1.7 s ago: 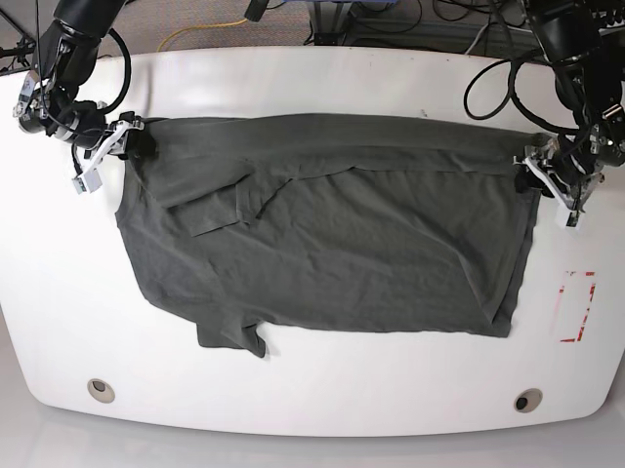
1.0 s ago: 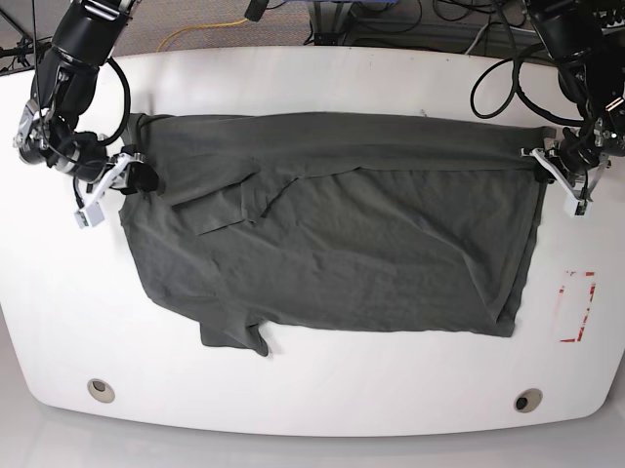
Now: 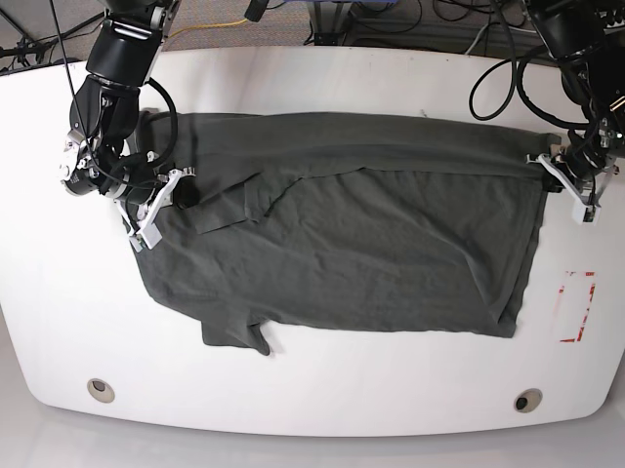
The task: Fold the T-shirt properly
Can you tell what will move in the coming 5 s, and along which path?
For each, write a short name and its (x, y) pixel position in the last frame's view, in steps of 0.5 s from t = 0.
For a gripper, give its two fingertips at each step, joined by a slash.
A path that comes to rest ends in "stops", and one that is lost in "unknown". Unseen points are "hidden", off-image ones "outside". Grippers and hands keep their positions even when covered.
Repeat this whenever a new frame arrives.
dark grey T-shirt: (333, 223) (333, 227) (333, 231) (333, 232) (332, 232) (331, 232) (330, 231) (327, 213) (322, 191) (318, 168) (317, 163)
robot's left gripper: (551, 198)/(551, 198) (562, 217)/(561, 217) (561, 225)/(560, 225) (559, 233)/(555, 233) (577, 252)/(551, 254) (561, 220)/(532, 213) (549, 192)/(520, 184) (542, 189)/(527, 187) (533, 153)/(530, 152) (541, 115)/(522, 107) (558, 126)/(529, 113)
robot's right gripper: (194, 207)/(193, 207) (179, 224)/(178, 224) (181, 233)/(180, 233) (176, 230)/(166, 231) (161, 221)/(135, 227) (157, 178)/(130, 183) (161, 149)/(134, 154) (158, 150)/(144, 152) (144, 128)/(141, 128) (121, 96)/(119, 97) (125, 92)/(111, 96)

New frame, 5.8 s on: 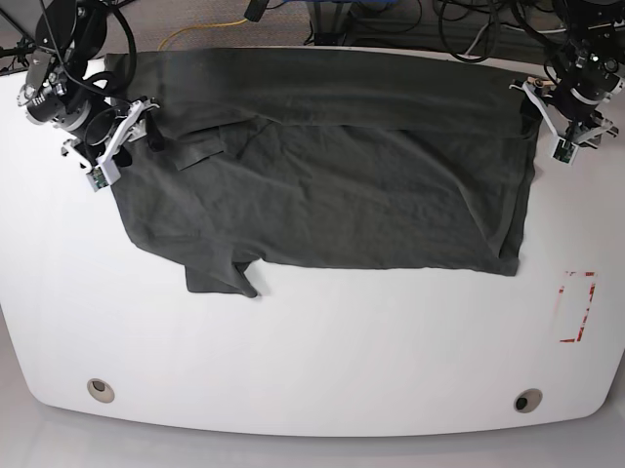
dark grey T-shirt: (316, 161) (316, 161) (316, 161) (316, 161) (316, 167) (317, 174) stops
robot's right gripper: (157, 154)/(130, 166) (186, 155)/(160, 168) (192, 154)/(172, 163) (187, 158)/(186, 158) (183, 181)/(183, 181) (183, 203)/(182, 203) (184, 204)/(183, 204) (195, 207)/(185, 211) (202, 203)/(181, 210) (202, 204)/(184, 210) (191, 203)/(189, 204)

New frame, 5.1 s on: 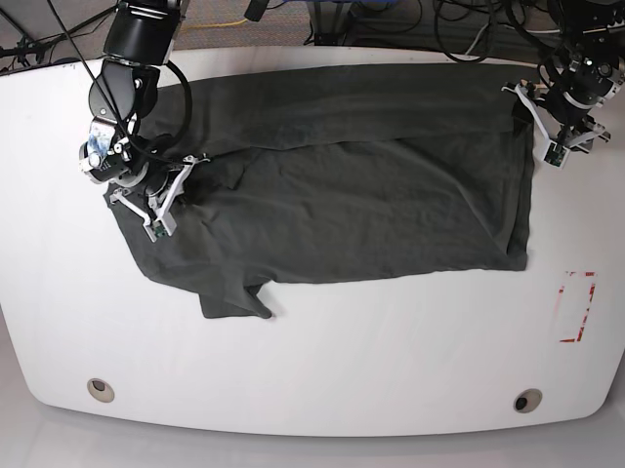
robot's left gripper: (550, 157)/(520, 144) (542, 157)/(513, 142) (542, 156)/(512, 142) (542, 156)/(512, 141) (542, 156)/(513, 141) (542, 156)/(513, 141) (544, 166)/(514, 152) (555, 224)/(523, 212) (556, 265)/(524, 257) (554, 273)/(525, 269) (550, 265)/(524, 270)
robot's right gripper: (189, 201)/(187, 202) (186, 201)/(184, 202) (187, 201)/(184, 202) (179, 213)/(178, 214) (186, 236)/(185, 236) (194, 251)/(193, 251) (193, 276)/(163, 284) (174, 295)/(148, 297) (169, 276)/(144, 277) (175, 279)/(160, 279) (176, 277)/(172, 277)

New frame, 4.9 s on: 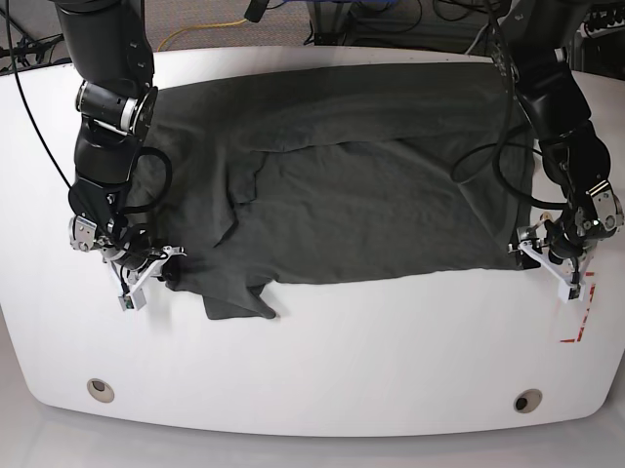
dark grey T-shirt: (320, 176) (321, 176) (321, 176) (321, 176) (321, 174) (322, 170) (320, 167) (314, 156) (308, 142) (308, 126) (309, 110)
robot's left gripper: (554, 271)/(527, 275) (545, 260)/(515, 265) (533, 259)/(499, 265) (523, 259)/(510, 262) (514, 256)/(514, 256) (521, 254)/(520, 254) (523, 260)/(523, 259) (527, 242)/(526, 241) (536, 210)/(535, 210) (538, 179)/(537, 179) (542, 146)/(541, 146)
robot's right gripper: (174, 277)/(171, 277) (179, 276)/(175, 276) (179, 276)/(175, 276) (178, 270)/(175, 271) (177, 270)/(175, 270) (158, 264)/(156, 264) (143, 270)/(141, 271) (130, 252)/(128, 253) (112, 221)/(110, 221) (121, 191)/(119, 192) (122, 148)/(120, 149)

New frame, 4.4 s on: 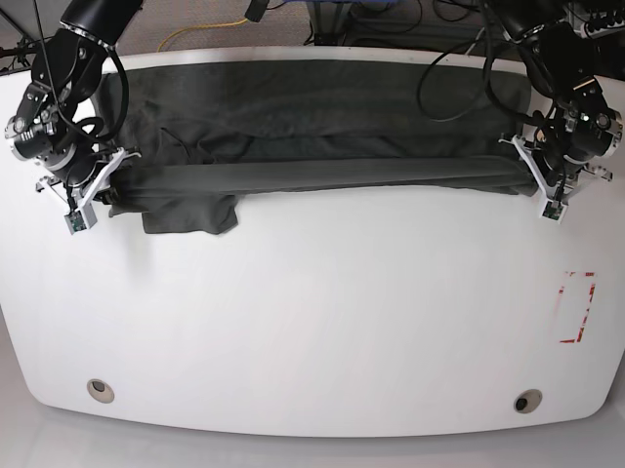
dark grey T-shirt: (308, 130) (309, 112) (310, 102) (310, 102) (309, 102) (307, 133) (303, 152) (304, 156) stops
robot's left gripper: (539, 187)/(538, 186) (544, 149)/(543, 148) (545, 134)/(535, 131) (553, 158)/(528, 149) (531, 135)/(507, 128) (524, 157)/(501, 151) (524, 175)/(501, 171) stops
robot's right gripper: (117, 198)/(115, 199) (126, 153)/(124, 154) (129, 132)/(105, 139) (125, 145)/(97, 150) (165, 126)/(153, 128) (153, 163)/(144, 162) (128, 193)/(117, 193) (142, 243)/(117, 241) (178, 256)/(159, 255) (193, 253)/(185, 253) (158, 261)/(157, 262)

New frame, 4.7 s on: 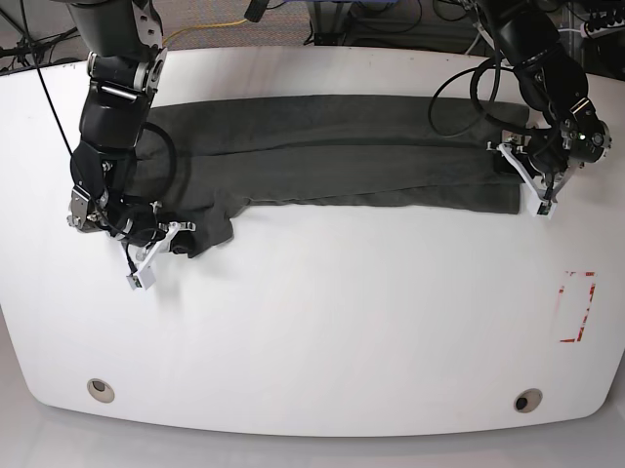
dark grey T-shirt: (307, 156) (309, 155) (311, 154) (312, 153) (312, 153) (312, 153) (310, 156) (311, 155) (314, 155) (307, 156) (285, 159)
robot's left gripper: (524, 176)/(501, 173) (523, 176)/(501, 172) (523, 174)/(500, 170) (527, 174)/(505, 170) (527, 174)/(505, 170) (529, 181)/(506, 177) (513, 215)/(492, 212) (543, 174)/(514, 176) (524, 169)/(501, 168) (509, 163)/(506, 162) (397, 172)/(393, 169)
robot's right gripper: (189, 253)/(188, 253) (152, 245)/(151, 246) (162, 185)/(161, 185) (147, 138)/(147, 138) (148, 129)/(121, 134) (169, 155)/(145, 158) (161, 167)/(142, 165) (168, 167)/(149, 165) stops

